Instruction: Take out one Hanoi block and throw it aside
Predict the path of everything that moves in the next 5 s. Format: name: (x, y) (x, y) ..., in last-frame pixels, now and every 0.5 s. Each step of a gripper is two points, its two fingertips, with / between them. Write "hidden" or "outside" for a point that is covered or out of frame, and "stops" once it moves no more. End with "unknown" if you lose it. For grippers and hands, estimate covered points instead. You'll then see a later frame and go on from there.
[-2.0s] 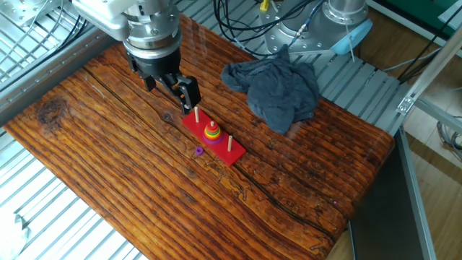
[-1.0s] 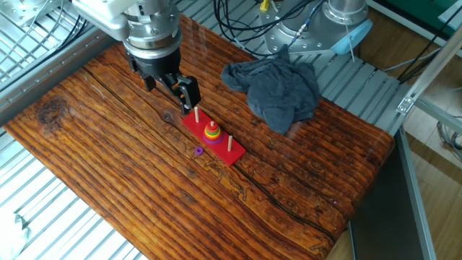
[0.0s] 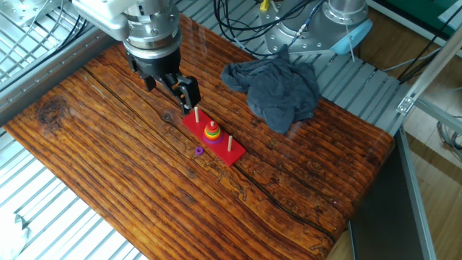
black two-finger gripper: (149, 90)/(186, 113) (188, 103)/(193, 107) (189, 107)/(194, 111) (191, 109)/(196, 113) (194, 112)/(198, 115) (195, 114)/(199, 118) (197, 114)/(202, 117) (198, 114)/(204, 118) (198, 115)/(204, 119) (203, 113)/(210, 118) (204, 112)/(212, 117)

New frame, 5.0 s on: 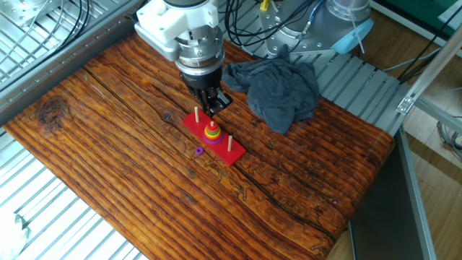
black two-finger gripper: (204, 112)/(212, 117) (203, 113)/(212, 119) (201, 113)/(211, 121) (200, 114)/(211, 122) (204, 114)/(216, 123) (204, 116)/(217, 126) (202, 116)/(215, 126) (202, 116)/(215, 126) (203, 117)/(216, 126) (201, 119)/(214, 129) (201, 121)/(214, 130)

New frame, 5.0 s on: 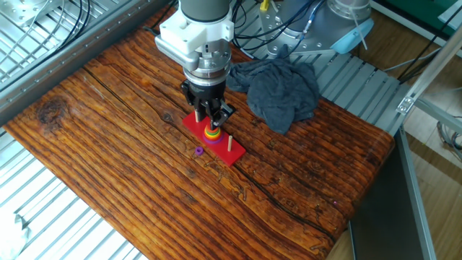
black two-finger gripper: (201, 121)/(214, 130) (200, 121)/(212, 131) (196, 119)/(209, 128) (197, 117)/(210, 127) (199, 119)/(211, 128) (198, 119)/(211, 128) (197, 117)/(209, 126) (196, 115)/(208, 125) (196, 116)/(207, 125) (201, 108)/(209, 114) (200, 107)/(208, 113)

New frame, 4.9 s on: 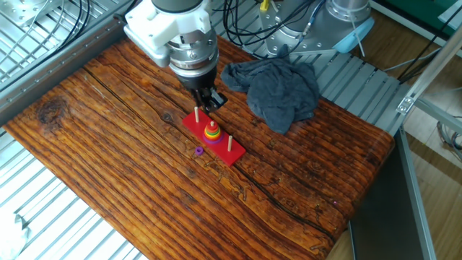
black two-finger gripper: (201, 107)/(208, 113) (199, 109)/(206, 116) (205, 119)/(213, 125) (206, 121)/(214, 128) stops

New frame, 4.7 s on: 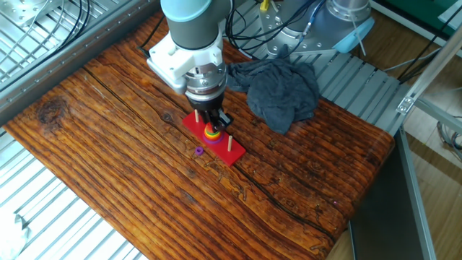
small red ring: (212, 126) (212, 126) (212, 126) (210, 125) (208, 122) (204, 122) (193, 130) (186, 139) (184, 143) (186, 147) (189, 152)
black two-finger gripper: (206, 123)/(215, 131) (206, 123)/(215, 131) (206, 123)/(214, 131) (205, 122)/(213, 129) (203, 119)/(211, 127) (199, 119)/(207, 127) (189, 127)/(197, 135) (182, 136)/(190, 144) (180, 140)/(187, 148) stops

